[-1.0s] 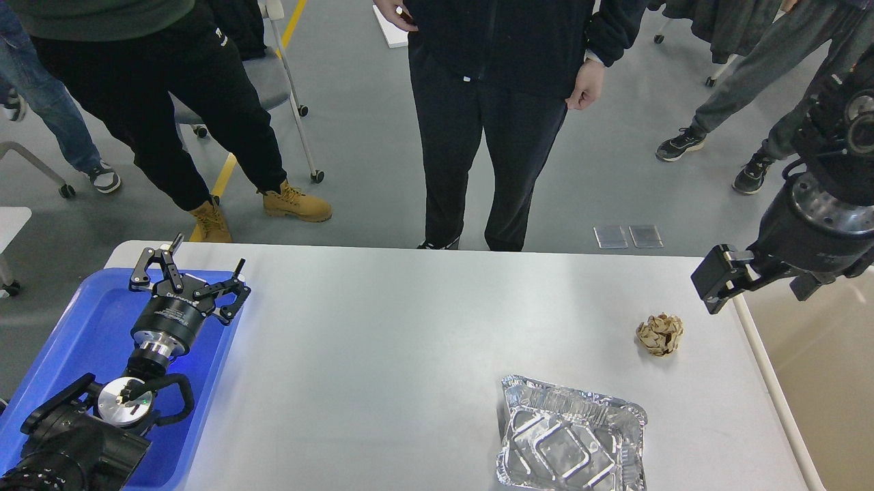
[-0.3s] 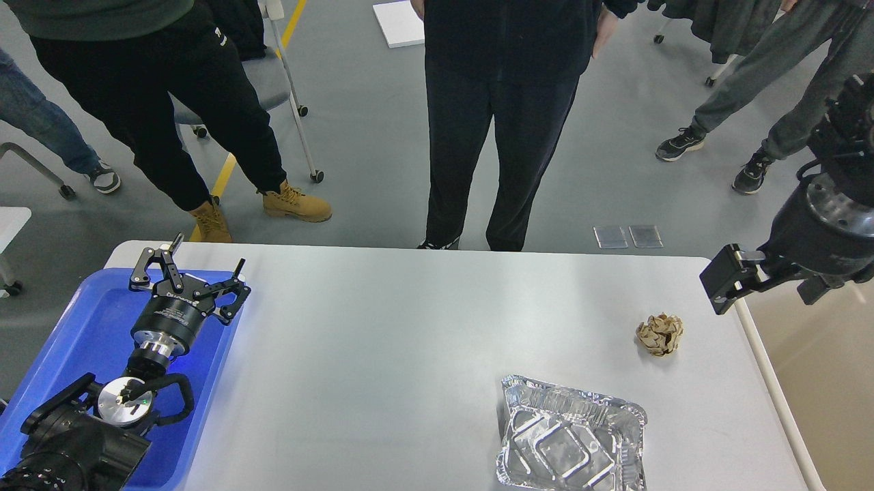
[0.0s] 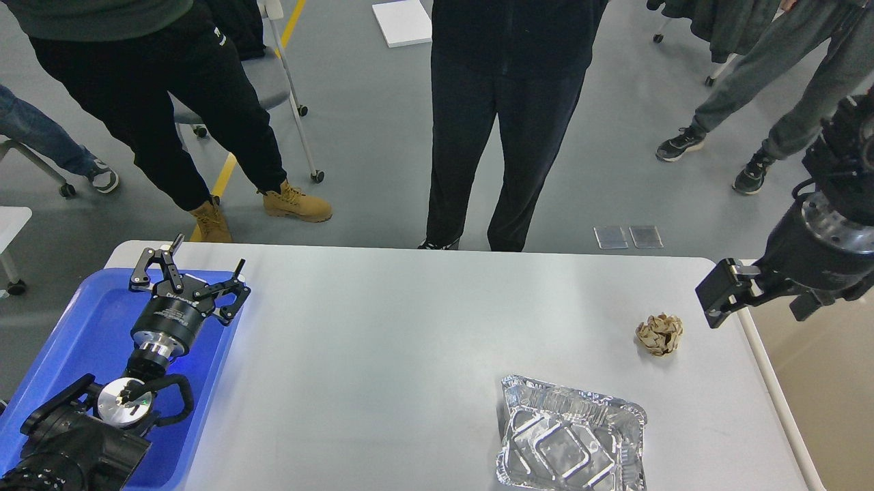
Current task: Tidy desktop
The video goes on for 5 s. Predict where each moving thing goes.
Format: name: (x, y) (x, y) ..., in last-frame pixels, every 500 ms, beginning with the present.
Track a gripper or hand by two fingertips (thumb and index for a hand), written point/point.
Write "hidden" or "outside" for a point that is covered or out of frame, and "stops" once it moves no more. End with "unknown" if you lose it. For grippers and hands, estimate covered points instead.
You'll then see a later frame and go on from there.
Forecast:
aluminum foil tray: (571, 439) (571, 439) (571, 439) (571, 439) (571, 439) (571, 439) (575, 439) (580, 439) (641, 395) (704, 332) (816, 215)
hand on the right: outside (600, 106)/(594, 114) (471, 41)/(469, 52) outside outside outside outside outside outside outside outside
robot's right gripper: (697, 319)/(773, 315) (680, 367)/(748, 364) (650, 406)/(711, 406) (630, 436)/(688, 440) (621, 450)/(676, 456) (616, 458)/(654, 461) (626, 463)/(626, 463) (622, 457)/(622, 457) (691, 399)/(691, 399) (766, 317)/(766, 317) outside

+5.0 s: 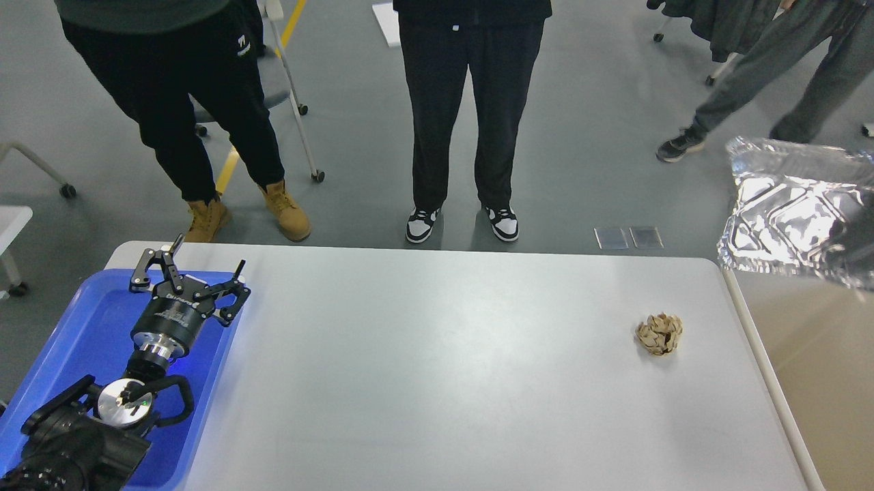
aluminum foil tray: (817, 214) (865, 143) (871, 181) (869, 318) hidden hidden hidden hidden hidden hidden hidden
robot's right gripper: outside outside outside outside outside outside outside (811, 131)/(825, 188) (719, 127)/(753, 172) (655, 185)/(718, 188) (657, 253)/(727, 243)

